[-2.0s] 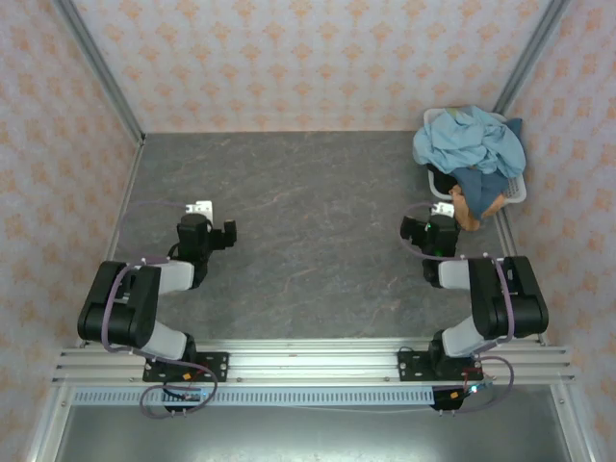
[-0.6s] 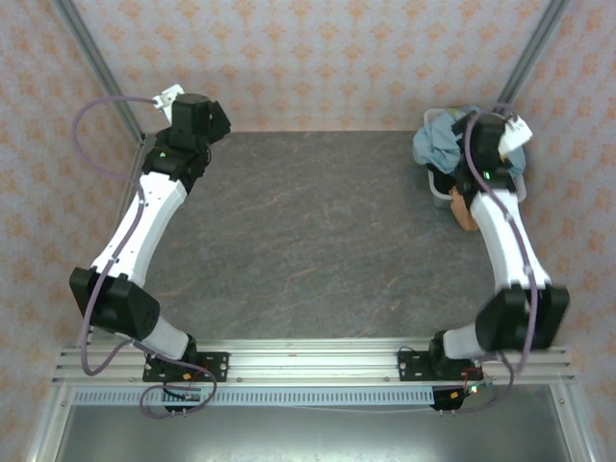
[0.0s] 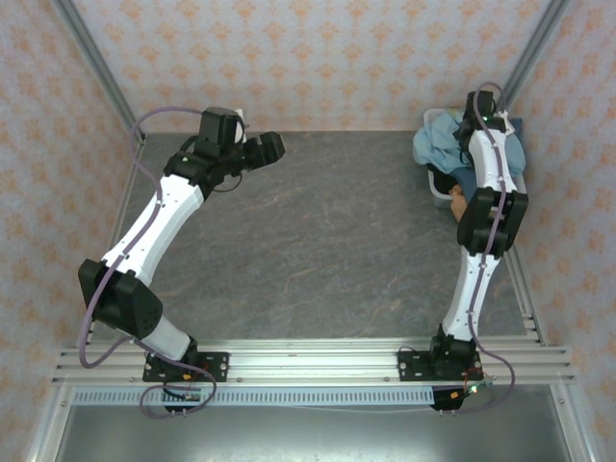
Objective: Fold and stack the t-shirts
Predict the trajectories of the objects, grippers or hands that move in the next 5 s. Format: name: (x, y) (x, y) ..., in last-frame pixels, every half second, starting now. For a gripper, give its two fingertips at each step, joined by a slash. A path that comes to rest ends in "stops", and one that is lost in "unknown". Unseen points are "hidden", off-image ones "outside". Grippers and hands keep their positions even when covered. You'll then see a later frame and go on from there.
light blue t-shirt: (469, 142) (468, 143) (415, 144) (303, 175) (273, 225) (273, 225) (274, 225) (277, 222) (284, 221) (292, 221) (299, 223)
robot's left gripper: (254, 155)/(280, 146) (260, 153)/(282, 146) (245, 160)/(269, 152) (199, 173)/(229, 161) (209, 218)/(237, 208) (239, 227)/(265, 220) (247, 224)/(261, 219) (251, 210)/(251, 210) (231, 198)/(232, 198) (210, 213)/(211, 213) (190, 237)/(208, 229)
robot's right gripper: (462, 140)/(481, 157) (465, 140)/(465, 141) (432, 56)/(433, 57) (290, 151)/(291, 151) (305, 209)/(326, 208) (329, 196)/(347, 202) (314, 204)/(329, 210) (314, 236)/(328, 241) (348, 223)/(348, 223) (395, 235)/(395, 236) (405, 245)/(405, 245)

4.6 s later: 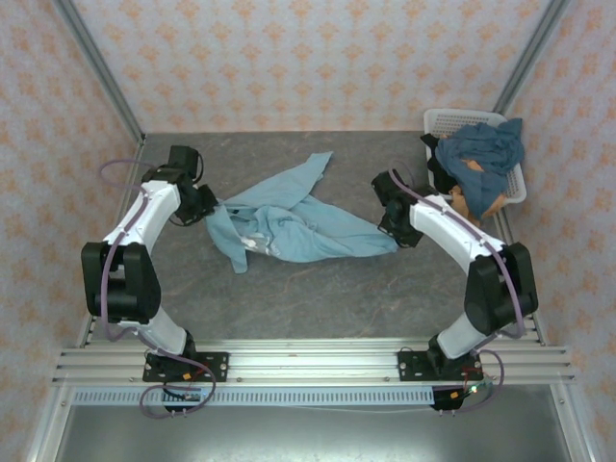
light blue t-shirt: (294, 221) (300, 224) (306, 227) (309, 228) (308, 229) (310, 224) (307, 207) (303, 186) (302, 184) (307, 210) (306, 221)
robot's left gripper: (206, 214)/(208, 213) (200, 244)/(219, 236) (213, 272)/(233, 260) (217, 244)/(217, 244) (216, 250)/(216, 250) (216, 222)/(217, 222) (216, 131)/(216, 131) (208, 139)/(209, 139) (204, 57)/(204, 56) (221, 228)/(221, 228) (207, 261)/(218, 255)
robot's right gripper: (399, 236)/(399, 236) (406, 247)/(406, 247) (391, 244)/(407, 248) (320, 227)/(338, 231) (303, 222)/(309, 224) (316, 183)/(316, 183) (272, 205)/(272, 205) (306, 210)/(306, 210) (362, 68)/(363, 68) (380, 230)/(380, 230) (383, 265)/(383, 265)

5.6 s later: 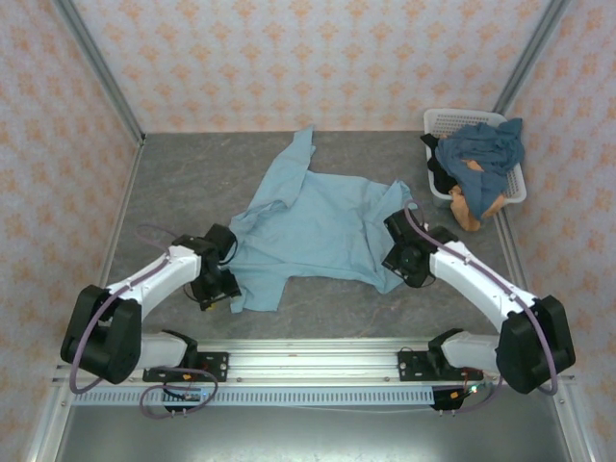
light blue t-shirt: (313, 226) (314, 226) (311, 231) (310, 231) (312, 219) (321, 162) (289, 181) (268, 135) (271, 147) (279, 179) (287, 212)
robot's left gripper: (215, 305)/(233, 299) (239, 299)/(239, 299) (205, 286)/(206, 286) (207, 287)/(207, 287) (212, 258)/(212, 258) (156, 134)/(157, 133) (129, 61)/(129, 61) (145, 39)/(145, 39) (119, 74)/(120, 73) (213, 275)/(213, 275) (214, 290)/(214, 289)
robot's right gripper: (388, 268)/(405, 275) (401, 271)/(418, 279) (404, 269)/(419, 278) (397, 274)/(410, 281) (402, 244)/(402, 244) (425, 118)/(426, 118) (418, 80)/(419, 80) (381, 45)/(381, 45) (405, 58)/(405, 58) (381, 226)/(381, 226) (404, 262)/(404, 263)

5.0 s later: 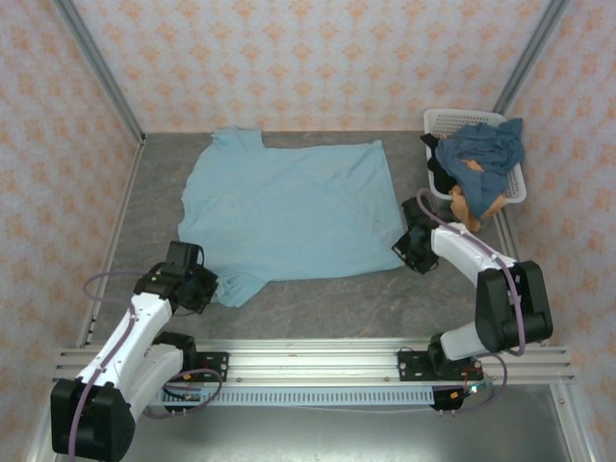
light blue t-shirt: (287, 212) (294, 220) (298, 224) (298, 224) (296, 215) (293, 201) (294, 202) (294, 202) (294, 204) (294, 206) (299, 223)
robot's left gripper: (214, 290)/(214, 289) (209, 298)/(209, 297) (195, 302)/(201, 289) (215, 255)/(219, 250) (209, 236)/(212, 233) (192, 210)/(204, 200) (200, 303)/(215, 292) (211, 297)/(214, 294) (208, 293)/(209, 293) (207, 292)/(207, 291) (206, 310)/(206, 310)
robot's right gripper: (404, 261)/(404, 262) (411, 283)/(411, 283) (414, 280)/(426, 288) (393, 245)/(402, 251) (376, 228)/(386, 233) (368, 209)/(385, 216) (393, 256)/(412, 266) (395, 261)/(413, 270) (398, 255)/(414, 263) (405, 258)/(405, 258) (418, 281)/(418, 281)

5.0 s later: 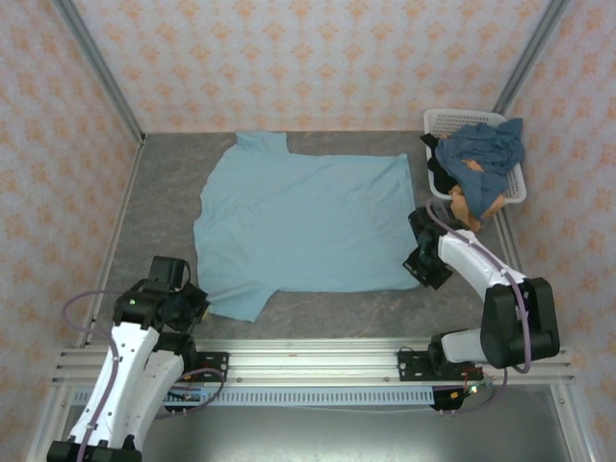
light blue t-shirt: (299, 223) (308, 215) (309, 207) (310, 201) stops
robot's left gripper: (206, 310)/(206, 310) (208, 237)/(209, 237) (216, 206)/(217, 206) (215, 192)/(216, 192) (217, 187)/(217, 187) (218, 180)/(219, 180) (216, 179)/(228, 175) (196, 239)/(211, 231) (201, 250)/(213, 242) (195, 239)/(204, 232) (189, 240)/(198, 234)
robot's right gripper: (418, 281)/(419, 281) (418, 271)/(419, 271) (415, 245)/(415, 245) (413, 233)/(413, 233) (411, 223)/(411, 223) (410, 217)/(410, 217) (403, 208)/(414, 214) (410, 235)/(423, 243) (408, 255)/(423, 263) (407, 250)/(422, 258) (410, 246)/(425, 254)

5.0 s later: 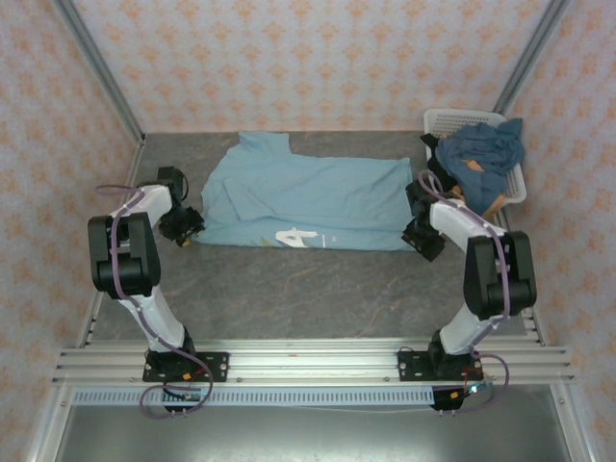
light blue t-shirt: (308, 198) (305, 209) (302, 219) (300, 228) stops
robot's left gripper: (189, 241)/(198, 234) (193, 239)/(201, 233) (193, 244)/(194, 244) (177, 277)/(178, 277) (209, 263)/(221, 251) (235, 260)/(245, 251) (243, 238)/(243, 238) (262, 222)/(263, 222) (267, 222)/(267, 222) (268, 217)/(269, 217) (270, 213)/(271, 213)
robot's right gripper: (410, 246)/(425, 254) (409, 247)/(422, 256) (410, 248)/(411, 248) (412, 285)/(414, 286) (406, 253)/(418, 262) (395, 243)/(407, 253) (398, 246)/(407, 253) (401, 245)/(411, 253) (395, 253)/(408, 269) (394, 249)/(406, 265) (398, 237)/(403, 246)

